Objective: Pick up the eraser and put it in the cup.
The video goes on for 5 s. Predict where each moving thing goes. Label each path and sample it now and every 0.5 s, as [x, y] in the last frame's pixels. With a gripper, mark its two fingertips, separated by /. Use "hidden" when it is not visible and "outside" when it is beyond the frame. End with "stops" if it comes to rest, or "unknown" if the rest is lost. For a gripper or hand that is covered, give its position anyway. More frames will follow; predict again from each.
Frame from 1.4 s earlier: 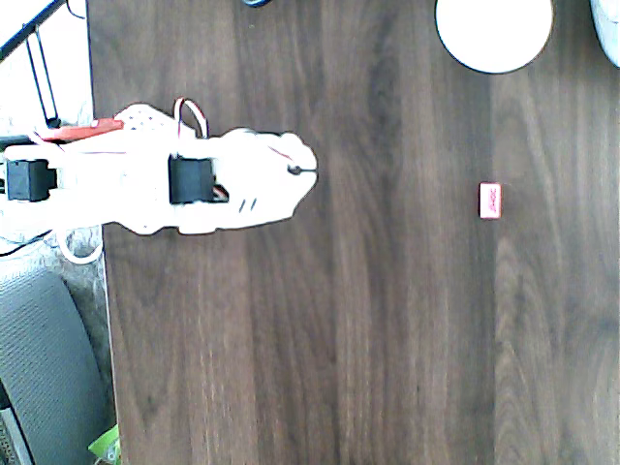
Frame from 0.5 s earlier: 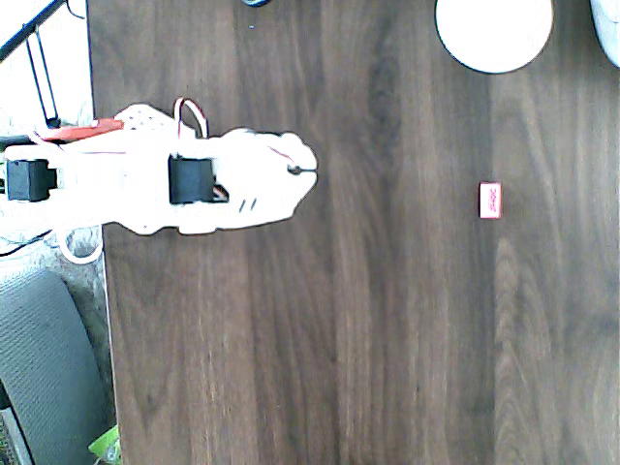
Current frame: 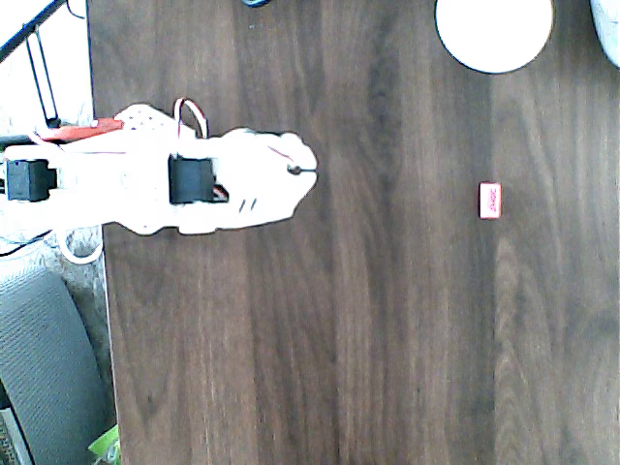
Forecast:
white robot gripper: [315, 167]/[315, 174] [343, 163]/[339, 174] [371, 160]/[363, 174] [412, 165]/[401, 182] [469, 184]/[458, 204] [512, 198]/[501, 221] [492, 193]/[486, 223] [490, 189]/[485, 223] [493, 188]/[489, 222] [501, 179]/[499, 210] [528, 111]/[530, 139]

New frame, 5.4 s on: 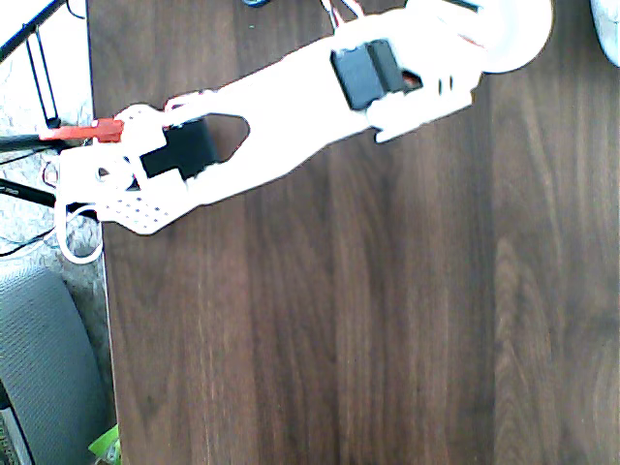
white robot gripper: [506, 2]/[516, 22] [495, 1]/[508, 23] [491, 5]/[502, 25] [414, 54]/[414, 63] [357, 158]/[358, 168] [349, 167]/[349, 175] [321, 152]/[322, 160] [318, 157]/[319, 165] stops

